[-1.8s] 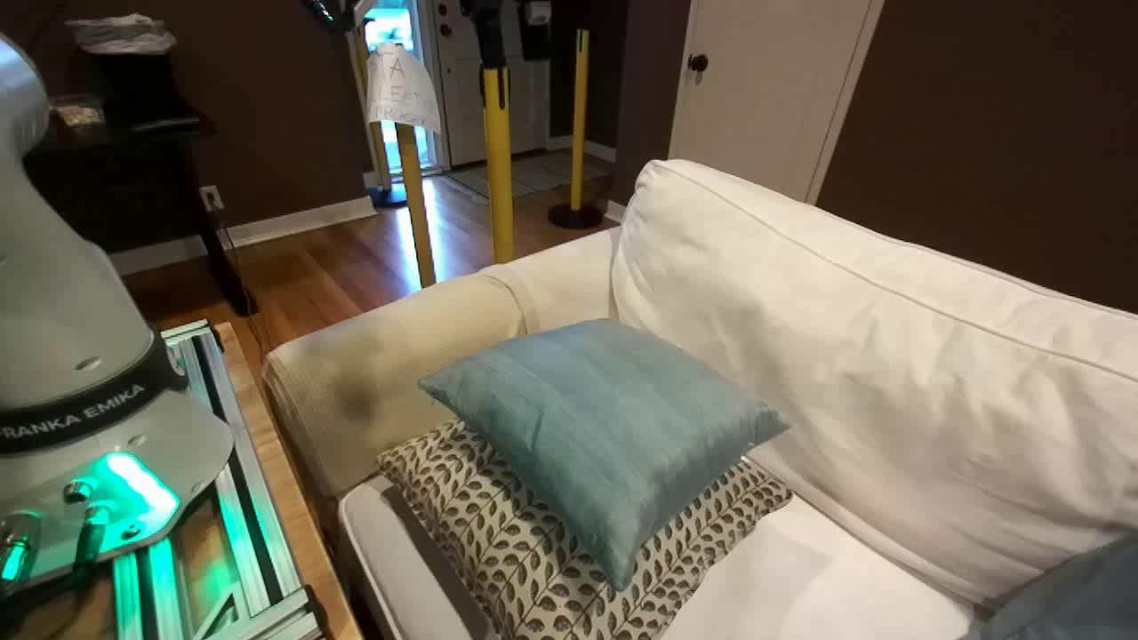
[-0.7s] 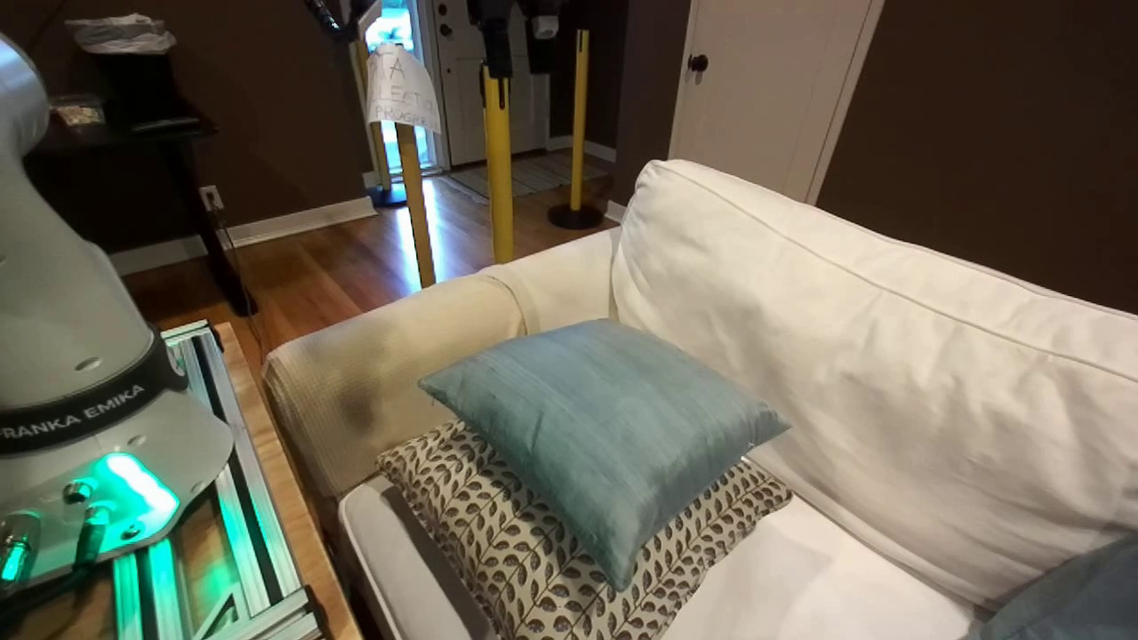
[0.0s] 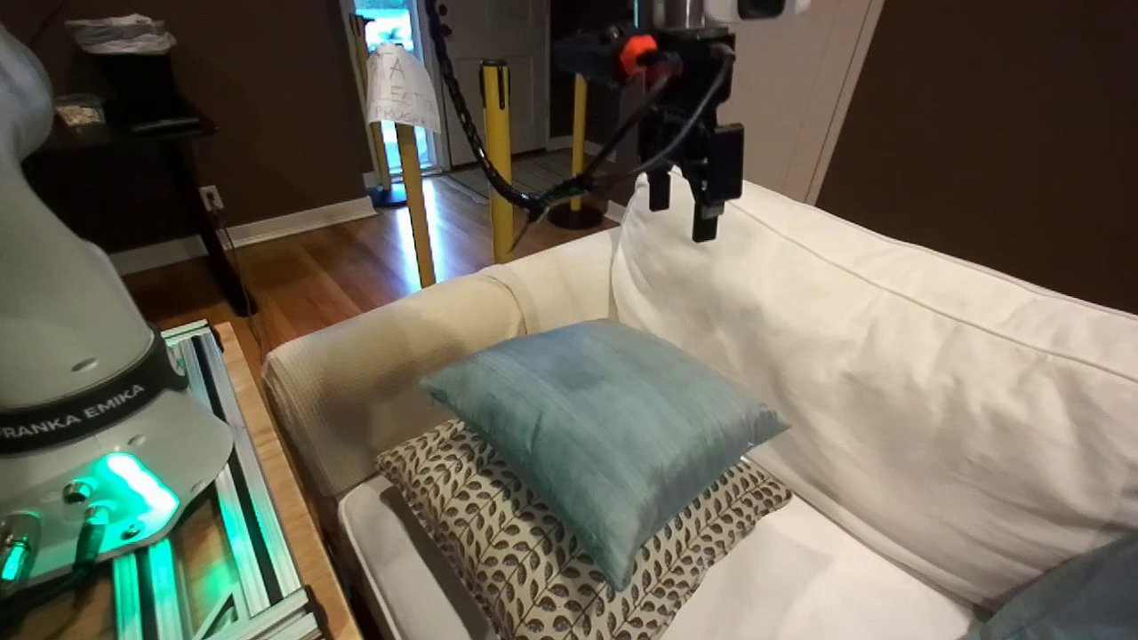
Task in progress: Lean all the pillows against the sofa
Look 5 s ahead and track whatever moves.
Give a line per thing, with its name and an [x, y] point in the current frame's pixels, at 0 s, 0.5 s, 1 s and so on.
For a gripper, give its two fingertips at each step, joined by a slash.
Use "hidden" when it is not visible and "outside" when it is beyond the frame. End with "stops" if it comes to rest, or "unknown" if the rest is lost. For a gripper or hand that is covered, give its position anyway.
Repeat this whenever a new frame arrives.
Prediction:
gripper: [705, 241]/[662, 213] [731, 285]/[692, 256] [734, 283]/[697, 253] [737, 311]/[708, 275] [750, 362]/[719, 326] [763, 409]/[732, 371] [780, 424]/[755, 383] [762, 424]/[743, 383] [752, 421]/[745, 402] [752, 410]/[751, 407] [768, 374]/[768, 371]

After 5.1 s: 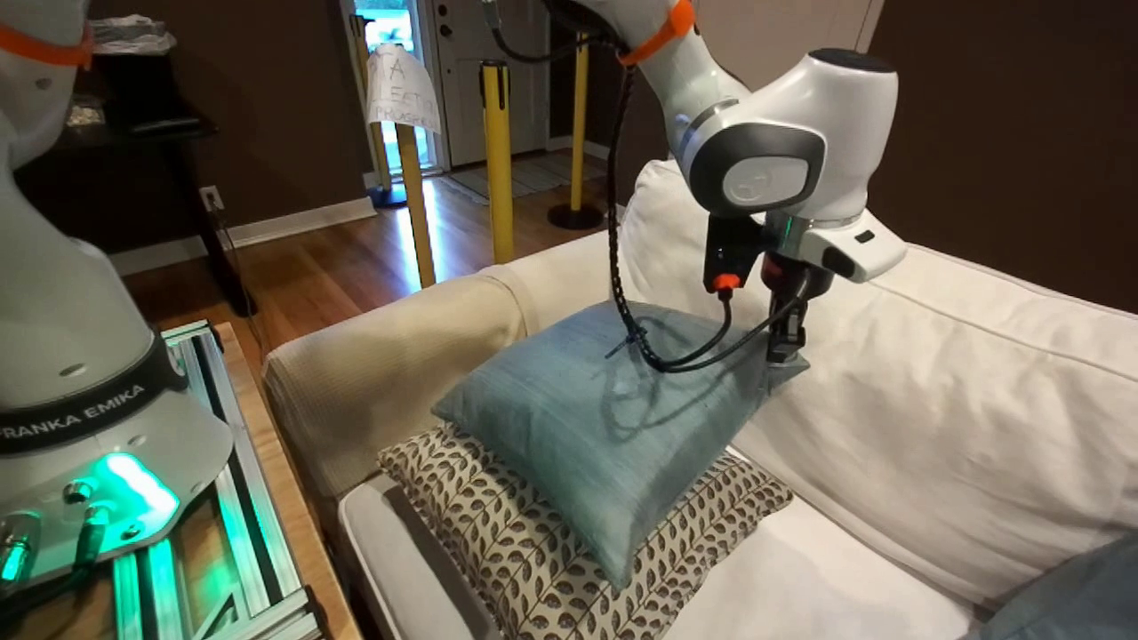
teal pillow: [615, 420] [650, 400] [688, 355] [774, 321] [814, 359] [840, 414] [866, 469] stops
gripper: [774, 361]/[774, 358] [798, 290]/[796, 287] [813, 210]/[810, 208] [860, 131]/[855, 129] [887, 90]/[882, 89] [889, 85]/[883, 83] [900, 87]/[882, 82] [926, 186]/[871, 162] [914, 259]/[863, 229] [882, 319]/[842, 286] [854, 351]/[821, 318]

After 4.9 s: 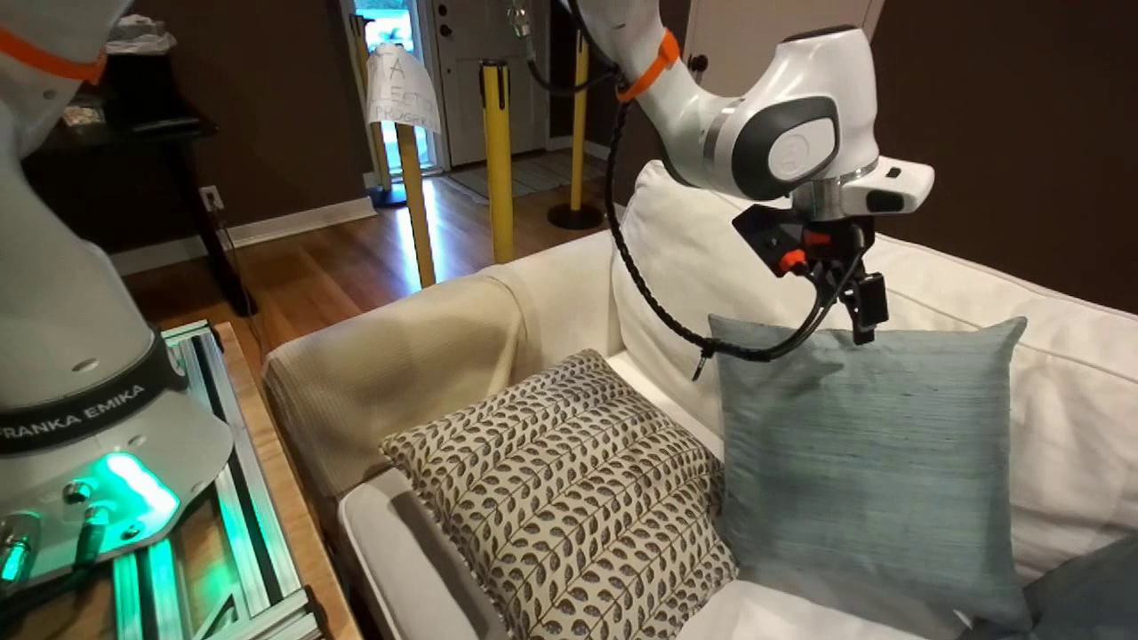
teal pillow: [866, 469] [866, 472] [872, 476] [903, 492] [927, 509] stops
gripper: [864, 341]/[829, 307] [837, 372]/[810, 338] [842, 379]/[827, 358] [877, 400]/[875, 394] [928, 439]/[929, 433] [937, 449]/[940, 444] [926, 464]/[937, 446] [952, 428]/[969, 383] [940, 345]/[935, 298] [849, 270]/[831, 234] [799, 260]/[780, 229]

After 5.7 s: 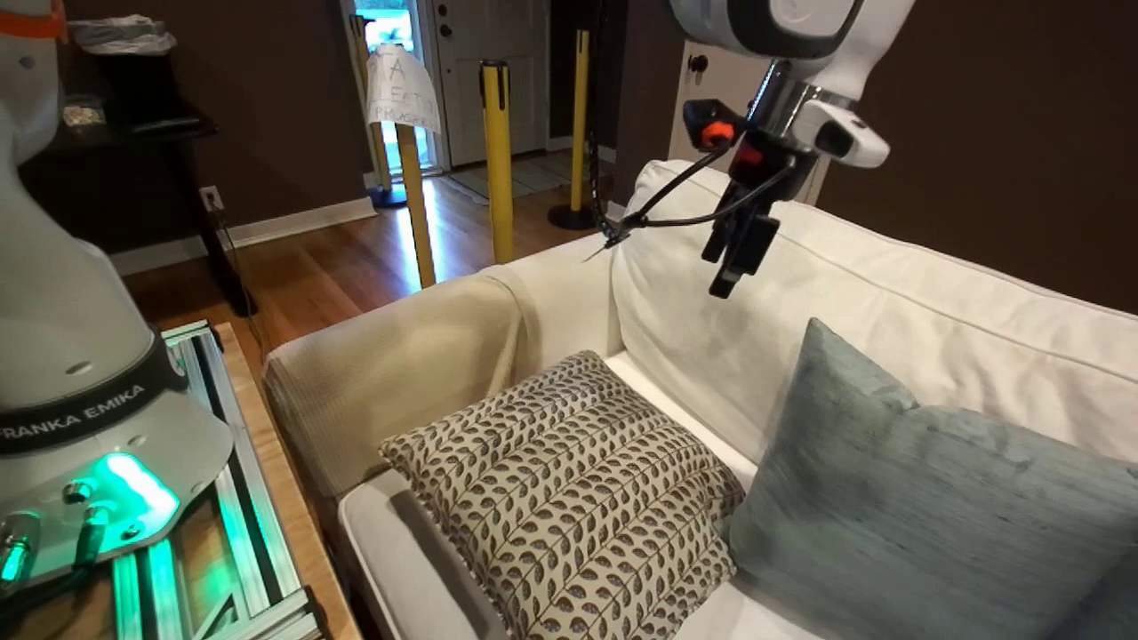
teal pillow: [928, 512] [912, 498] [912, 498] [912, 498] [912, 498] [912, 498] [912, 498] [912, 498] [912, 498] [908, 494] [904, 490]
gripper: [718, 297]/[708, 265] [644, 350]/[640, 320] [652, 386]/[644, 353] [659, 429]/[652, 393] [676, 462]/[670, 422] [685, 478]/[678, 439] [675, 476]/[670, 451] [669, 466]/[669, 462] [666, 454]/[666, 450] [664, 424]/[664, 421] [653, 396]/[653, 393]

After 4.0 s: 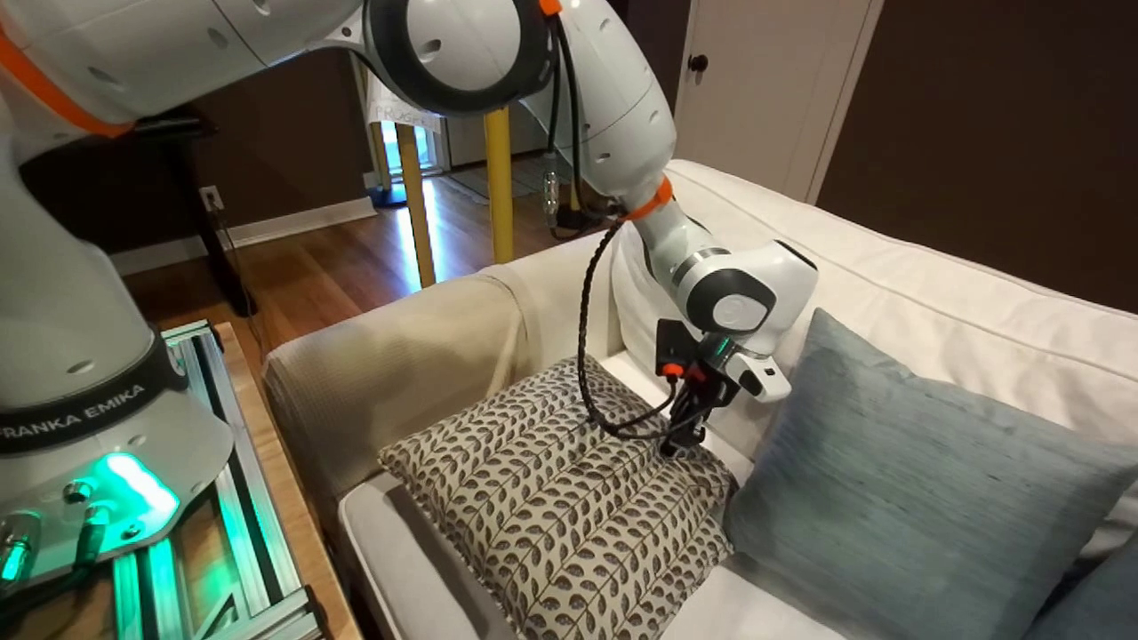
leaf-patterned pillow: [571, 501] [569, 493] [567, 484] [568, 472] [575, 452] [593, 421] [614, 400] [631, 394] [649, 388] [658, 374] [671, 354]
gripper: [666, 454]/[666, 450] [664, 424]/[664, 421] [653, 396]/[653, 393] [645, 369]/[645, 366] [637, 341]/[637, 338] [643, 311]/[643, 307] [658, 281]/[659, 277] [677, 270]/[679, 266] [674, 277]/[677, 273] [679, 267]/[682, 263] [686, 245]/[690, 241]

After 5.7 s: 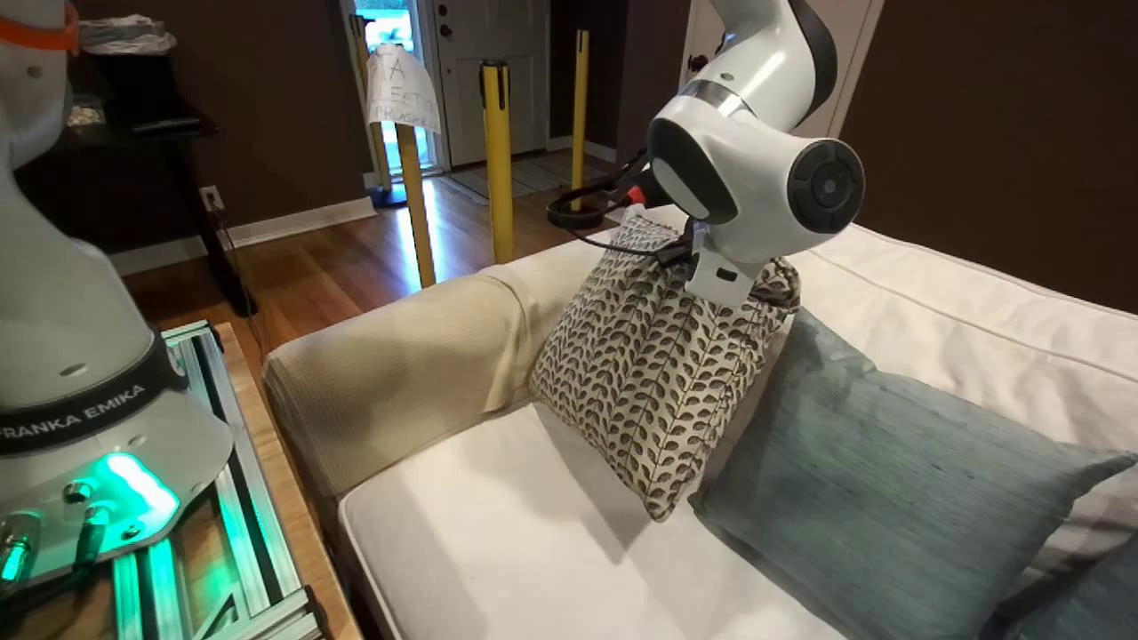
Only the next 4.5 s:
leaf-patterned pillow: [662, 357] [676, 360] [677, 377] stops
gripper: [674, 252]/[679, 250] [694, 254]/[699, 251] [705, 252]/[728, 239] [719, 219]/[766, 180] [735, 233]/[765, 187] [747, 247]/[753, 201] [763, 223]/[755, 176] [771, 200]/[757, 150] [784, 187]/[767, 132] [786, 179]/[770, 121]

